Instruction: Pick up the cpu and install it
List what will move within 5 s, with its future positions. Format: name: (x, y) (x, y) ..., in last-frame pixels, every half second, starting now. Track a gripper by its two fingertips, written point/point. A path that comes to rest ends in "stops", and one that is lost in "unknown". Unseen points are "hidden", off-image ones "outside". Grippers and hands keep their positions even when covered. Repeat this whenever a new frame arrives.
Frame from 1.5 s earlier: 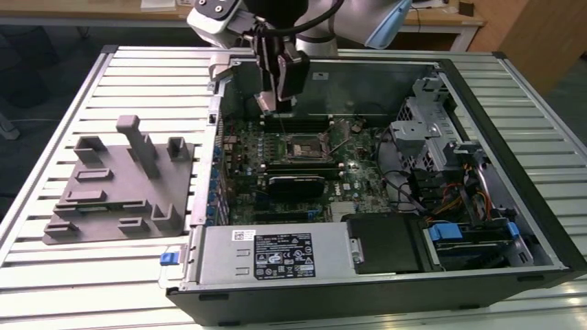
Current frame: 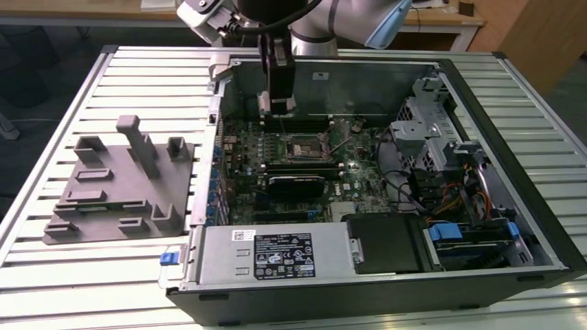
silver square CPU: (277, 103) (276, 103) (276, 103) (275, 103) (275, 103) (274, 103) (275, 105) (276, 107) (277, 111) stops
black robot gripper: (279, 112)/(275, 94) (277, 112)/(276, 94) (276, 113)/(277, 94) (274, 113)/(277, 94) (273, 113)/(277, 94) (272, 113)/(277, 95) (272, 115)/(277, 96) (274, 117)/(278, 99) (276, 121)/(278, 102) stops

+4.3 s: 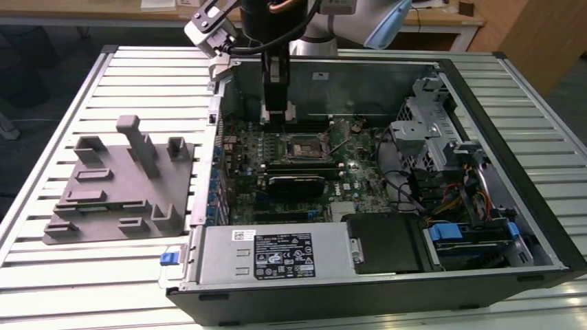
silver square CPU: (278, 113) (278, 114) (279, 115) (279, 116) (279, 117) (281, 117) (284, 118) (286, 119) (288, 121) stops
black robot gripper: (277, 123)/(279, 105) (277, 124)/(279, 106) (278, 125)/(279, 107) (278, 126)/(279, 108) (279, 127)/(280, 108) (281, 127)/(282, 109) (284, 128)/(284, 110) (286, 130)/(286, 111) (287, 131)/(288, 112) stops

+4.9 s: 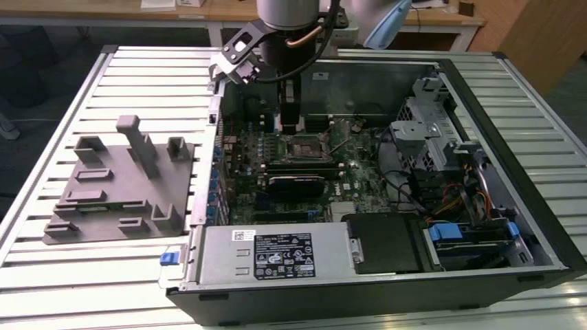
silver square CPU: (290, 123) (292, 124) (296, 126) (300, 127) (300, 129) (302, 132) (303, 135) (304, 137) stops
black robot gripper: (289, 133)/(290, 115) (292, 134)/(293, 116) (296, 135)/(296, 117) (299, 137)/(300, 119) (300, 139)/(301, 121) (302, 141)/(303, 124) (303, 143)/(304, 127) (304, 145)/(305, 129) stops

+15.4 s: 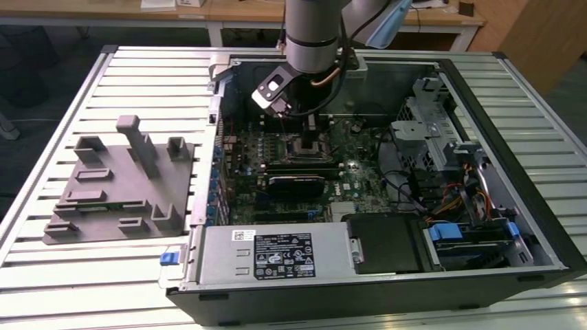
black robot gripper: (306, 147)/(306, 130) (306, 141)/(306, 124) (307, 136)/(307, 119) (308, 131)/(307, 115) (309, 127)/(308, 111) (309, 124)/(308, 107) (309, 120)/(308, 104) (310, 116)/(309, 99) stops

